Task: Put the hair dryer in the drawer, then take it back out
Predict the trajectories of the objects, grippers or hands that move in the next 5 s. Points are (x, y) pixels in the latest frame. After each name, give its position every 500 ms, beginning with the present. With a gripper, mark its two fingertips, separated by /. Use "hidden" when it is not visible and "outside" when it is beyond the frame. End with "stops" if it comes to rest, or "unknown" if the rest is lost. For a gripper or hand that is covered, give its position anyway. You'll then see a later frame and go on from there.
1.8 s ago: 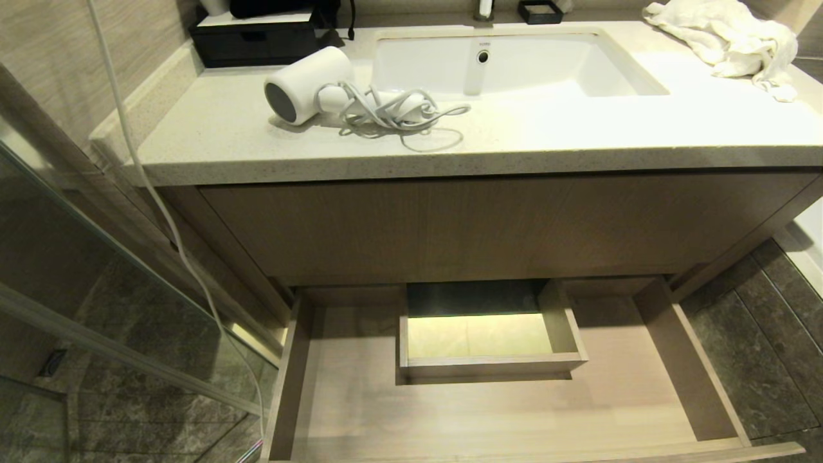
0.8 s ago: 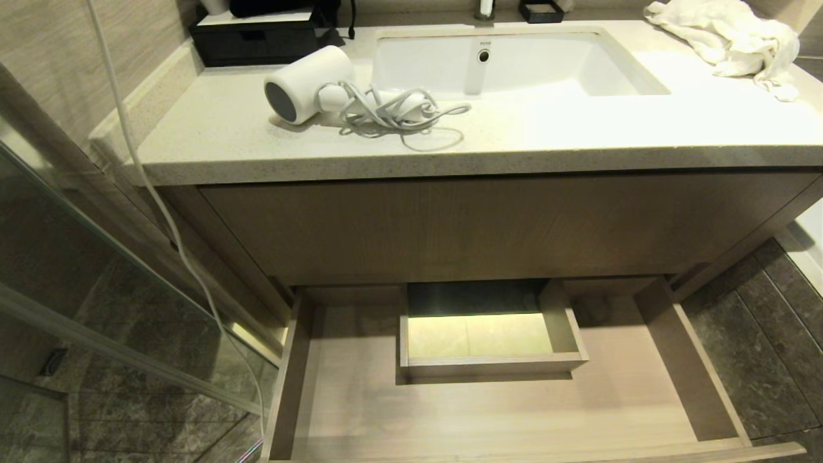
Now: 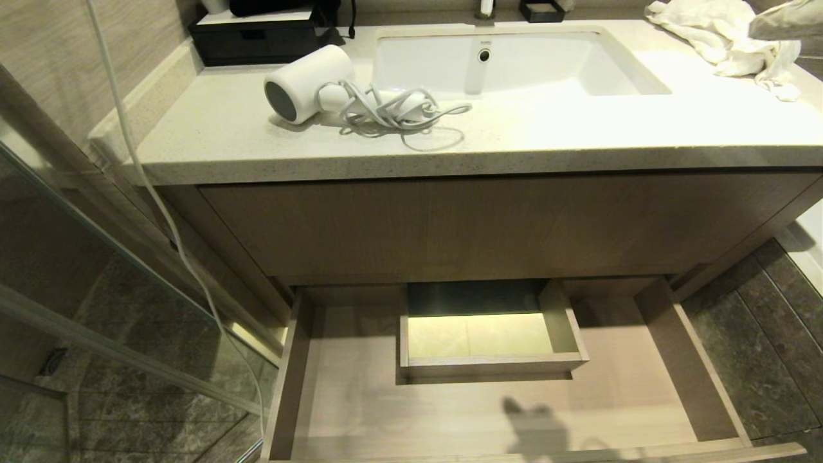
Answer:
robot's right gripper: (749, 2)/(750, 4) (598, 56)/(599, 56) (531, 73)/(532, 72) (485, 96)/(486, 95) (472, 113)/(473, 112) (492, 98)/(493, 97) (508, 89)/(508, 88) (513, 98)/(514, 97) (510, 108)/(511, 107) stops

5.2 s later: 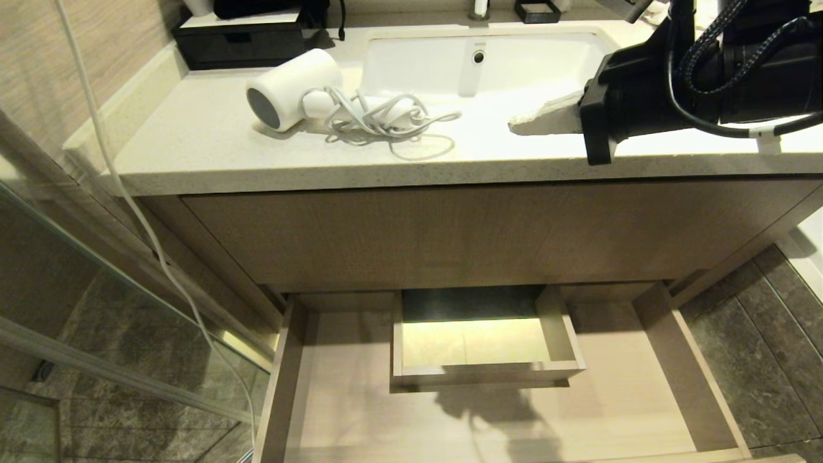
robot's right gripper: (510, 112)/(510, 110) (509, 112)/(510, 110) (507, 89)/(508, 88) (478, 95)/(478, 93) (464, 105)/(464, 103) (458, 115)/(466, 102) (449, 131)/(472, 90) (438, 124)/(469, 75) (423, 137)/(456, 86) (424, 130)/(450, 90) (436, 113)/(438, 111)

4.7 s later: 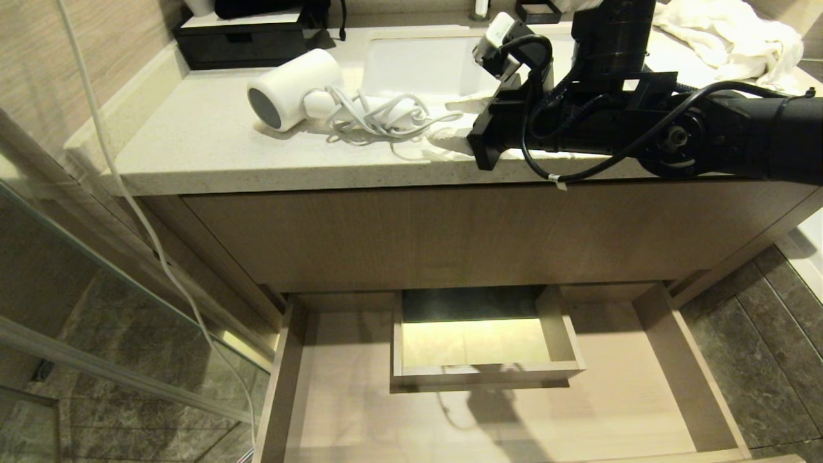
white hair dryer with cord: (334, 100) (348, 101) (361, 102) (376, 103) (398, 104) (420, 104) (450, 107) (498, 120) (568, 166) (639, 212) (748, 232)
robot's right gripper: (427, 126)/(447, 96) (436, 114)/(438, 111) (454, 108)/(456, 105) (486, 87)/(488, 85) (518, 77)/(520, 74) (543, 44)/(545, 41) (581, 17)/(583, 14) outside outside outside (736, 62)/(740, 58)

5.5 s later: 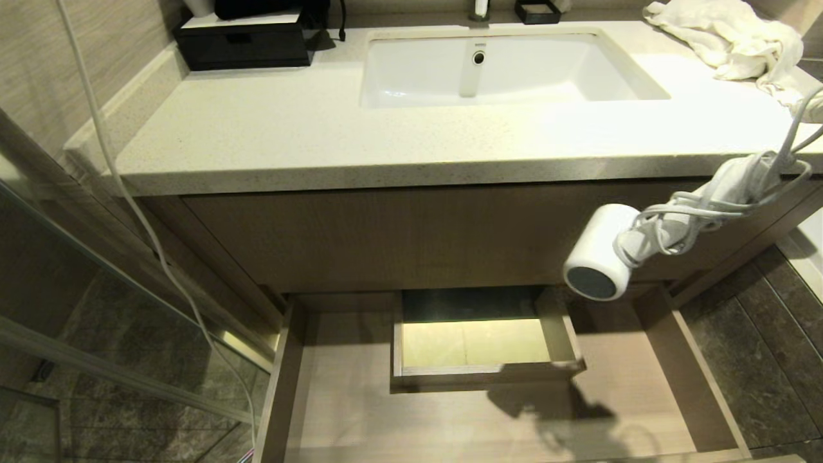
white hair dryer with cord: (669, 225) (712, 254) (708, 277) (729, 315) (748, 350) (765, 377) (766, 378) (734, 373) (702, 367) (704, 366) (677, 375)
robot's right gripper: (788, 91)/(792, 87) (803, 125)/(807, 121) outside outside outside outside outside (792, 309)/(795, 307) (769, 311)/(771, 309) (752, 319)/(754, 317) (735, 330)/(737, 328)

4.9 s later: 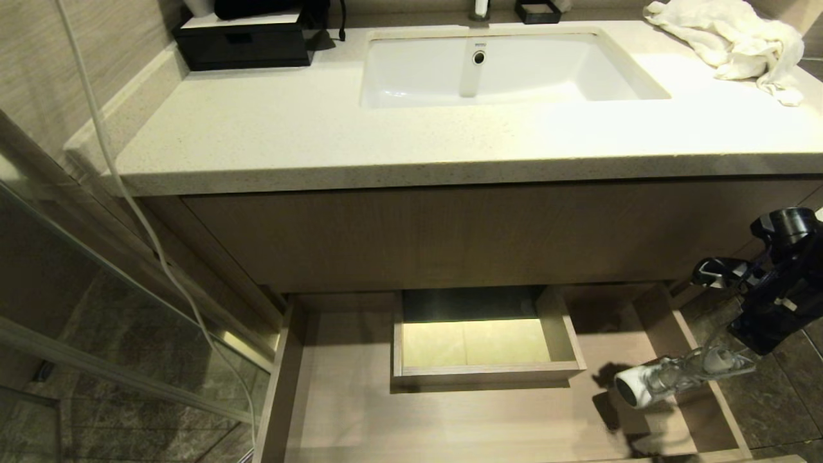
white hair dryer with cord: (675, 374) (686, 377) (662, 361) (653, 332) (647, 345) (652, 342) stops
robot's right gripper: (736, 328)/(738, 326) (726, 335)/(728, 333) (709, 310)/(711, 308) (687, 295)/(689, 294) (680, 298)/(682, 296) (669, 313)/(690, 293) (667, 312)/(696, 285) (691, 327)/(727, 296) (711, 347)/(751, 316) (719, 356)/(760, 325) (718, 350)/(747, 329)

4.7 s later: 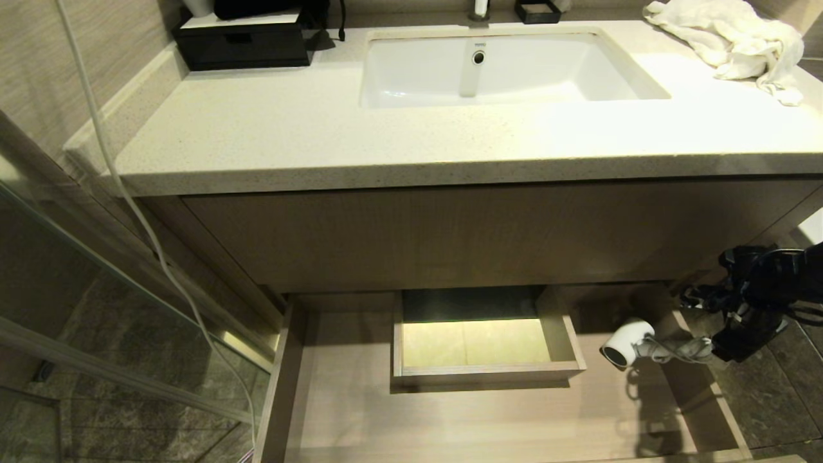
white hair dryer with cord: (656, 345) (655, 346) (650, 348) (642, 347) (636, 367) (635, 374) stops
robot's right gripper: (717, 357)/(758, 327) (719, 347)/(740, 331) (725, 341)/(726, 340) (702, 342)/(703, 341) (691, 349)/(703, 336) (687, 351)/(713, 326) (689, 347)/(721, 316) (701, 339)/(722, 317) (733, 329)/(735, 328) outside outside

